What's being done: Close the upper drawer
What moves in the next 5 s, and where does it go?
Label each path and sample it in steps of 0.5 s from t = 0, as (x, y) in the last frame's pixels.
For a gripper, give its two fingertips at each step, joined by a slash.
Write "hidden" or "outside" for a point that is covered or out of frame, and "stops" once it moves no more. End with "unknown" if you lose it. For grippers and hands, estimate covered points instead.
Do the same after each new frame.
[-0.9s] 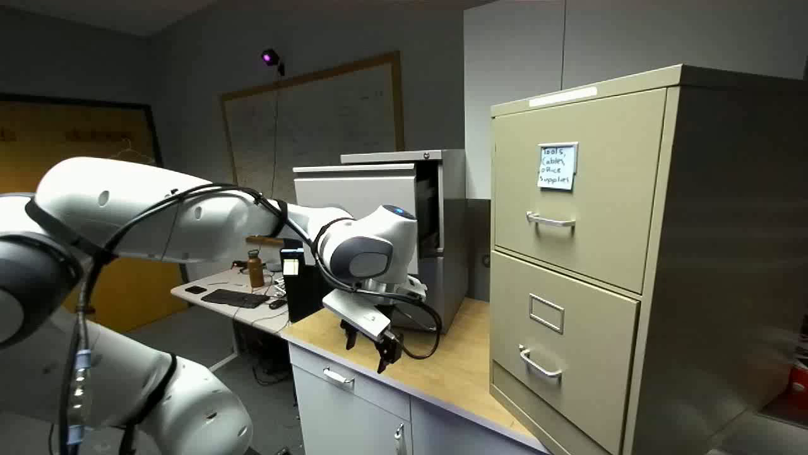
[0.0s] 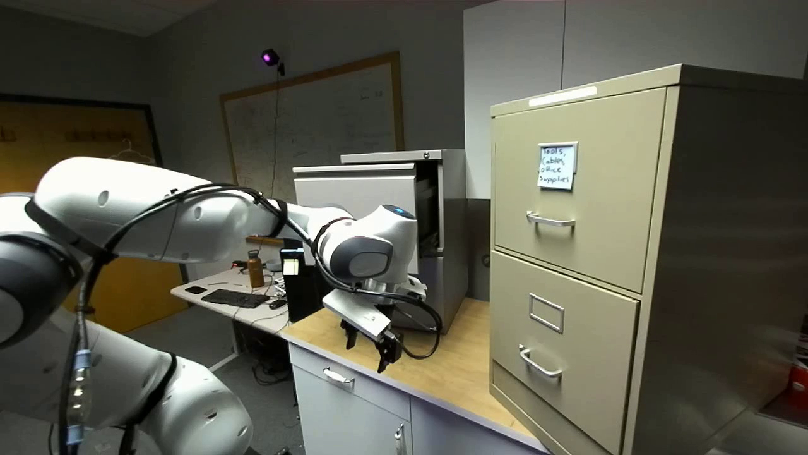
gray filing cabinet drawer: (362, 217) (362, 217) (362, 217) (362, 217) (362, 217) (362, 217) (363, 217) (368, 215) (377, 211) (384, 209) (391, 207)
gripper: (380, 371)/(351, 349) (383, 367)/(353, 346) (388, 336)/(359, 320) (381, 288)/(361, 282) (369, 246)/(366, 246) (349, 228)/(347, 228) (342, 214)/(341, 214) (351, 210)/(350, 210) (360, 208)/(359, 207) (366, 200)/(365, 200) (369, 193)/(368, 193)

